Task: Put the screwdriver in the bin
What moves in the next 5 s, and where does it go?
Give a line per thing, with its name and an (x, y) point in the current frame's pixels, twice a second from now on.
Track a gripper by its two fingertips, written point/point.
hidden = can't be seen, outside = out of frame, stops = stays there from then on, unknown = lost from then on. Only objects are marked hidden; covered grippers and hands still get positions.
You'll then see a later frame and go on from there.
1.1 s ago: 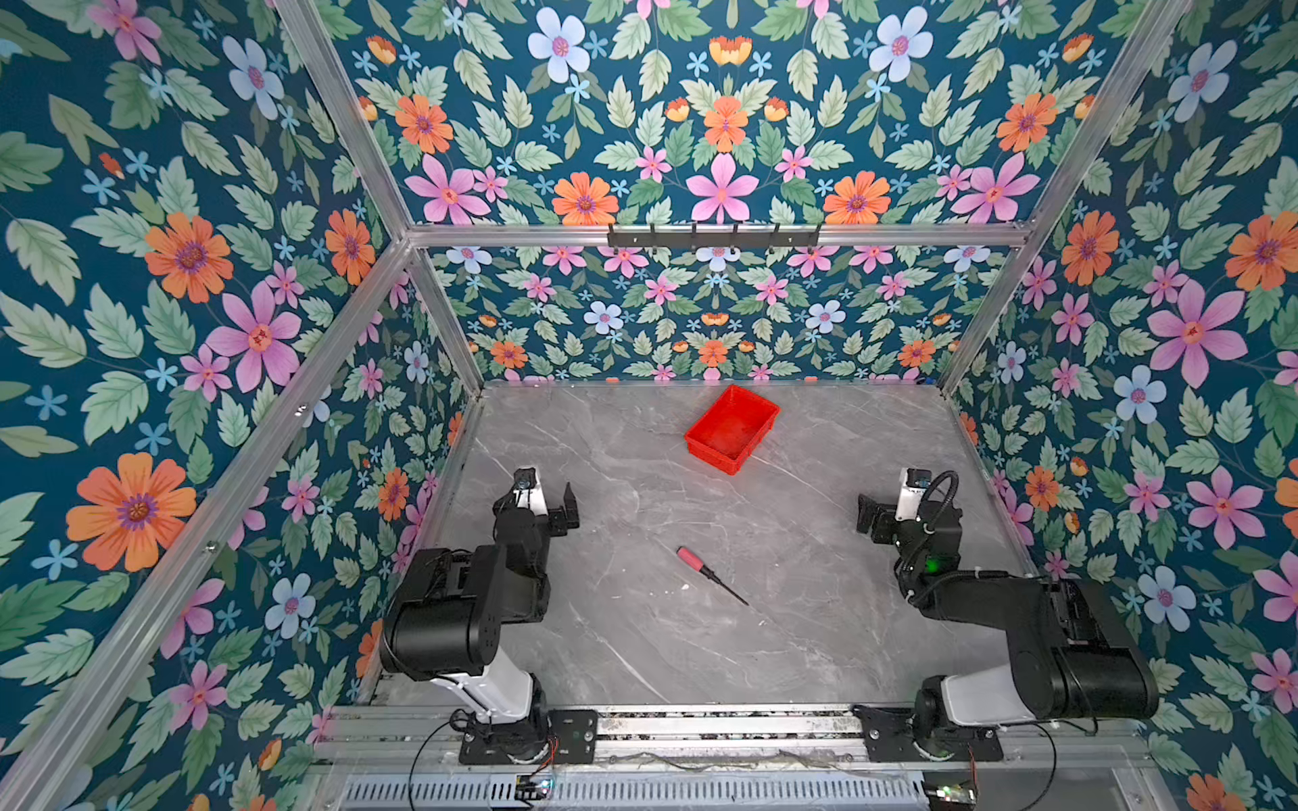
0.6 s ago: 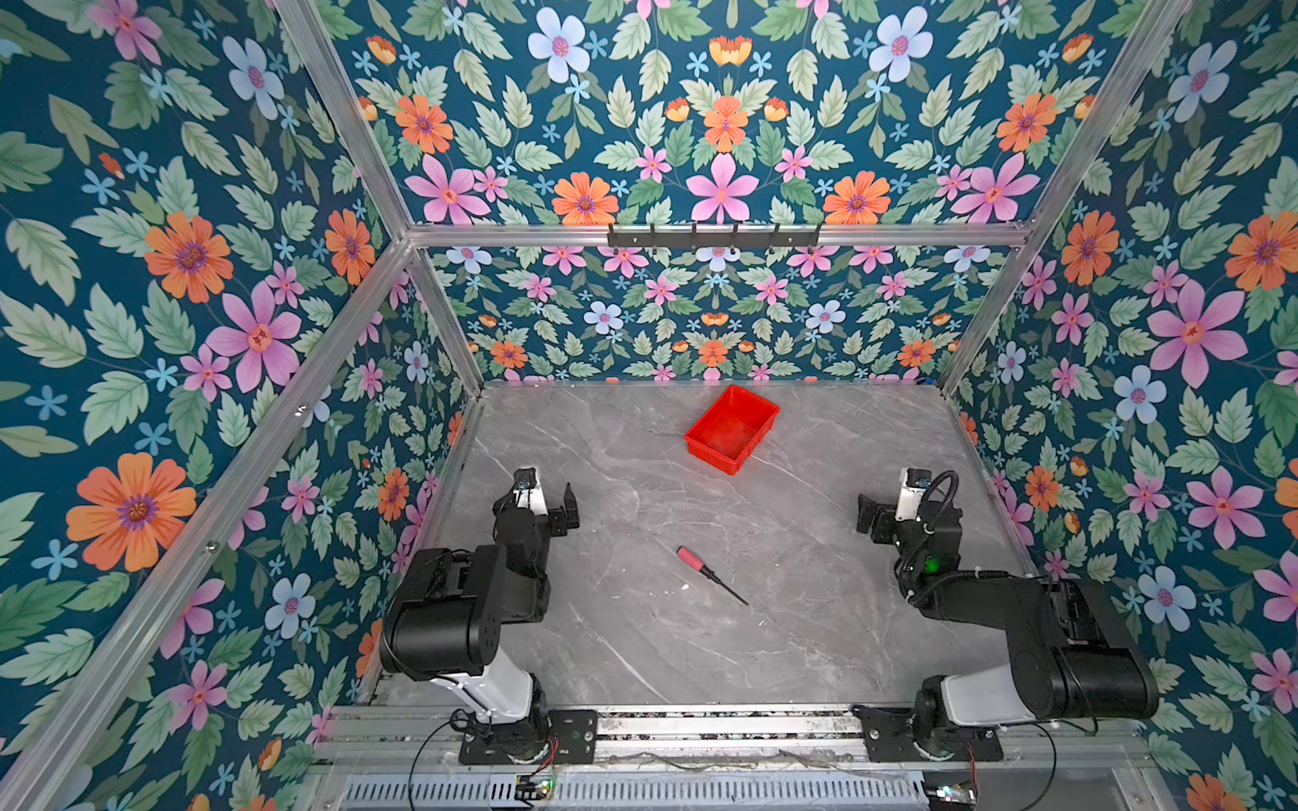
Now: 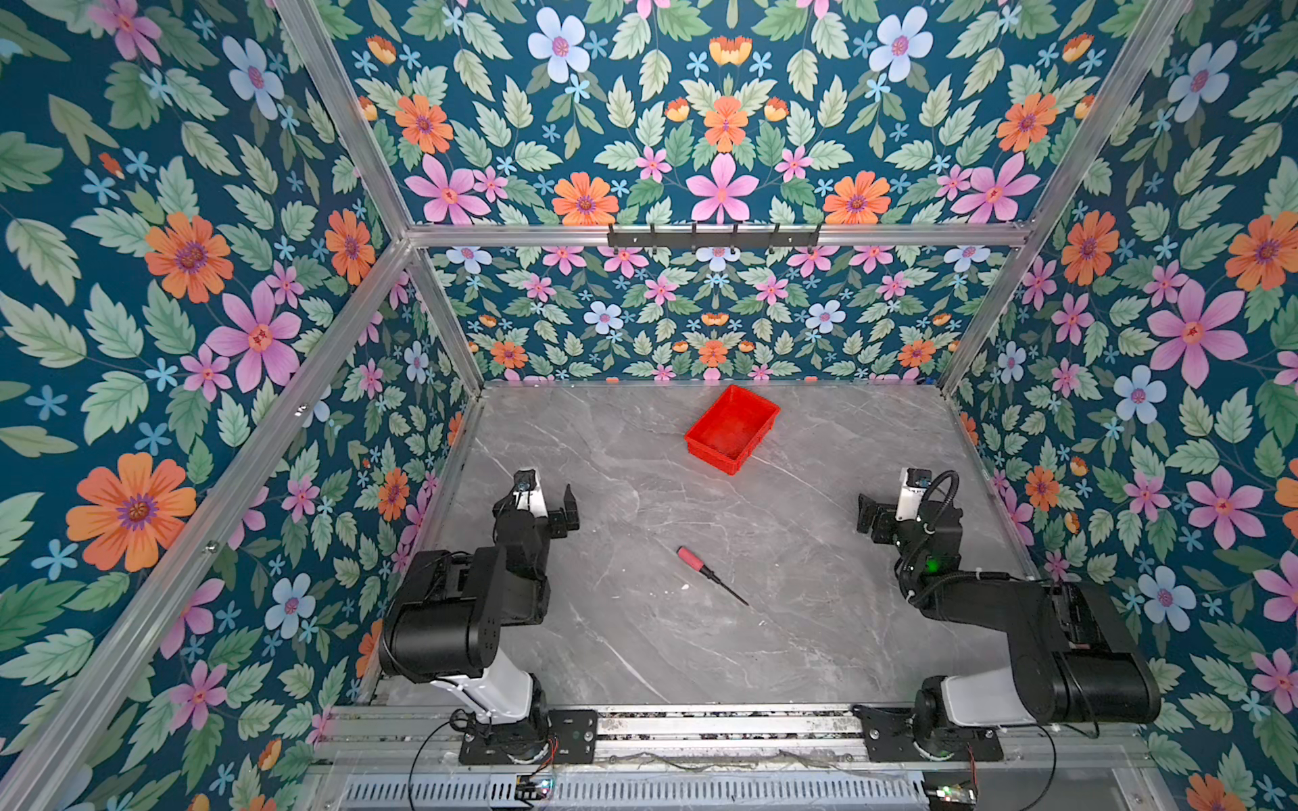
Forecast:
red-handled screwdriver: (706, 570) (706, 570) (706, 570) (706, 570) (706, 570) (709, 568) (714, 566) (715, 559) (719, 531) (730, 487) (740, 438)
left gripper: (568, 483)/(513, 485) (591, 470)/(540, 457) (615, 498)/(574, 466) (627, 558)/(596, 511) (631, 580)/(602, 527) (631, 582)/(602, 527) (633, 582)/(602, 527) (635, 579)/(606, 525) (644, 564)/(612, 515) (663, 540)/(626, 496) (688, 517)/(649, 474)
right gripper: (860, 495)/(911, 493) (826, 486)/(873, 479) (773, 510)/(811, 494) (723, 541)/(749, 519) (688, 572)/(710, 547) (696, 570)/(715, 552) (701, 566)/(714, 555) (702, 559)/(715, 549) (706, 530)/(721, 521) (721, 482)/(735, 478) (734, 432)/(748, 434)

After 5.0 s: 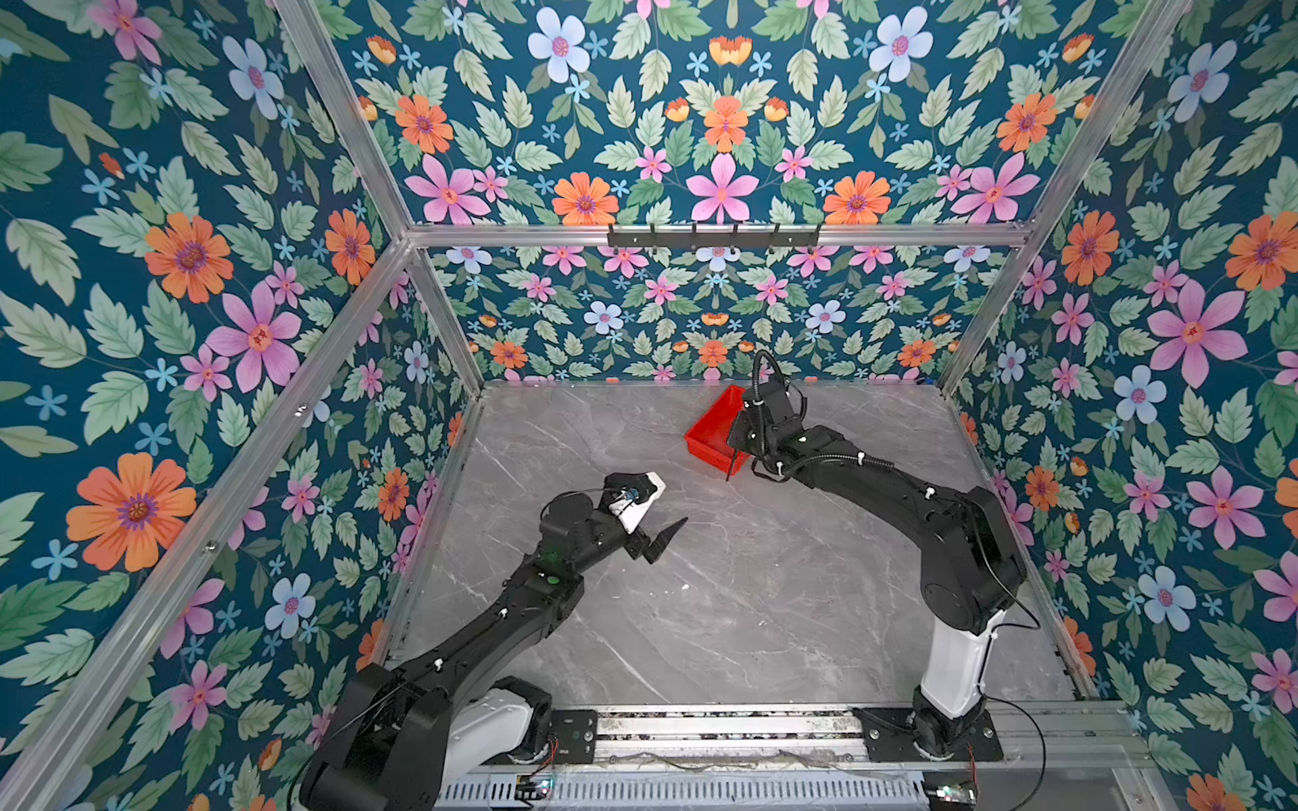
left gripper: (688, 517)/(649, 474) (692, 505)/(651, 464) (692, 505)/(651, 465) (691, 507)/(651, 467) (689, 508)/(648, 468) (687, 506)/(646, 467) (678, 503)/(639, 466) (641, 492)/(596, 469) (587, 484)/(533, 480) (567, 490)/(512, 491) (570, 488)/(515, 488)
right gripper: (734, 432)/(748, 434) (740, 414)/(752, 420) (740, 417)/(752, 423) (739, 421)/(754, 429) (735, 419)/(758, 431) (732, 415)/(757, 429) (743, 419)/(776, 429) (791, 445)/(834, 451) (859, 473)/(907, 480) (870, 492)/(920, 494) (858, 498)/(909, 496)

